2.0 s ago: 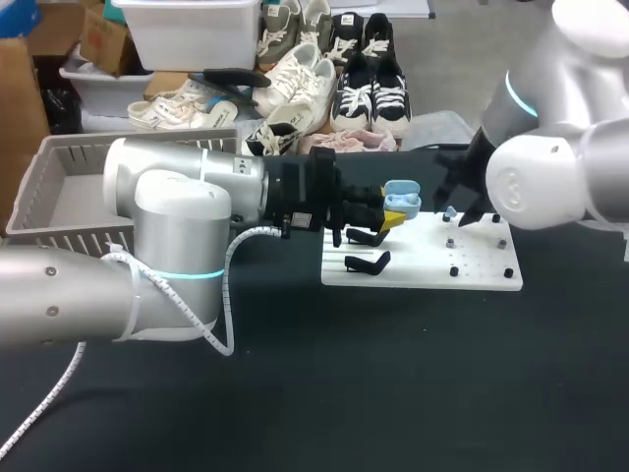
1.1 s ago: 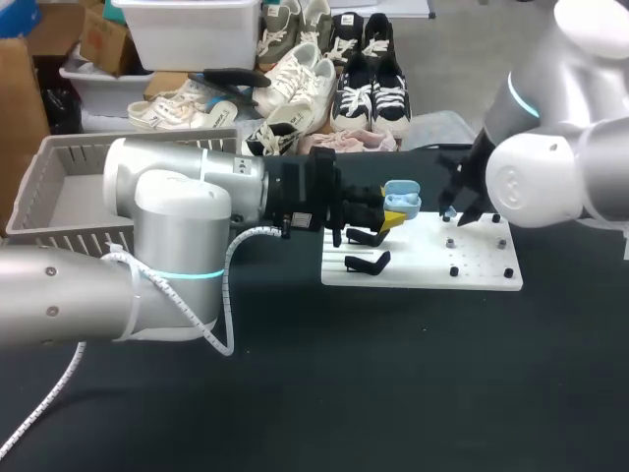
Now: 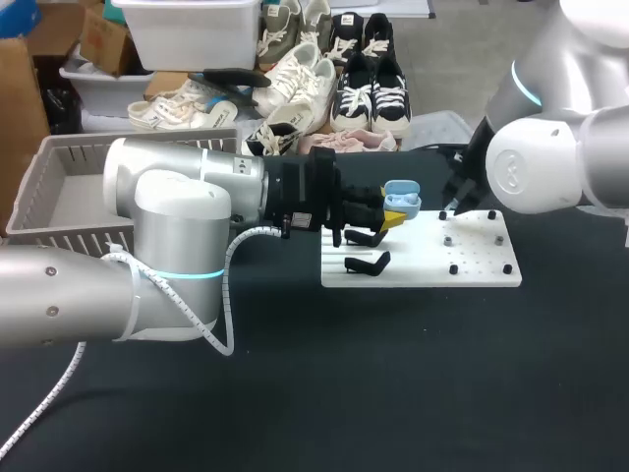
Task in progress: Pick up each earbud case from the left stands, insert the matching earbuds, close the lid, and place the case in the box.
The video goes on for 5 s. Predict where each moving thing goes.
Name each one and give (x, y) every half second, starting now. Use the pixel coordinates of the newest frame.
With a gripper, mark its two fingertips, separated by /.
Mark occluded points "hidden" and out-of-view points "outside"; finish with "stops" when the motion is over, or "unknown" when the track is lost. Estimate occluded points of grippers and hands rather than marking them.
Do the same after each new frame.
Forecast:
light blue earbud: (451, 206) (467, 192) (488, 174) (442, 183) (412, 194) (403, 194) (401, 195) (402, 196) stops
robot's right gripper: (448, 207)/(456, 211) (463, 194)/(472, 197) (483, 178)/(493, 179) (436, 185)/(446, 183) (406, 196)/(415, 193) (395, 195)/(403, 191) (395, 193)/(404, 190) (398, 195)/(406, 192) (396, 196)/(405, 193) stops

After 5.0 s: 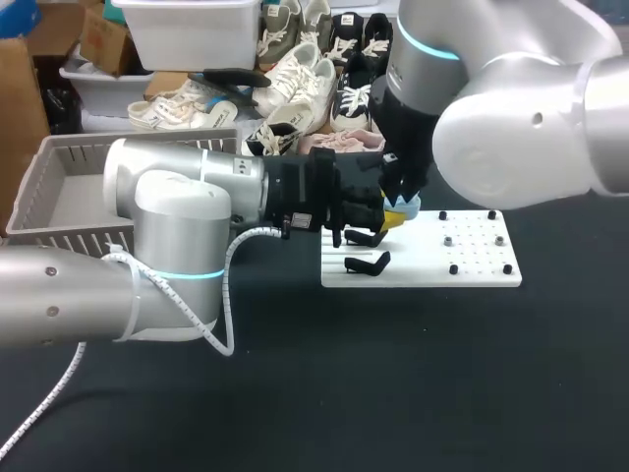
light blue earbud case: (402, 201) (402, 201) (402, 201) (402, 201) (402, 201) (402, 201) (402, 201) (402, 201) (402, 201) (398, 198) (379, 184)
robot's right gripper: (395, 200)/(404, 197) (395, 202)/(404, 199) (395, 203)/(404, 200) (394, 203)/(403, 201) (394, 203)/(403, 201) (392, 204)/(405, 200) (392, 201)/(406, 197) (394, 178)/(409, 173) (414, 160)/(432, 157) (404, 179)/(421, 177) (404, 185)/(423, 183)

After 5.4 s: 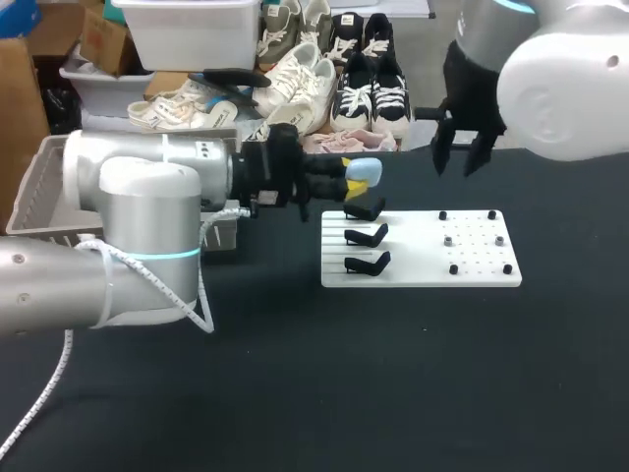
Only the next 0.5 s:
light blue earbud case: (364, 173) (244, 157)
robot's left gripper: (364, 172)/(367, 185) (229, 138)/(236, 151)
robot's right gripper: (442, 170)/(463, 171) (475, 189)/(498, 191)

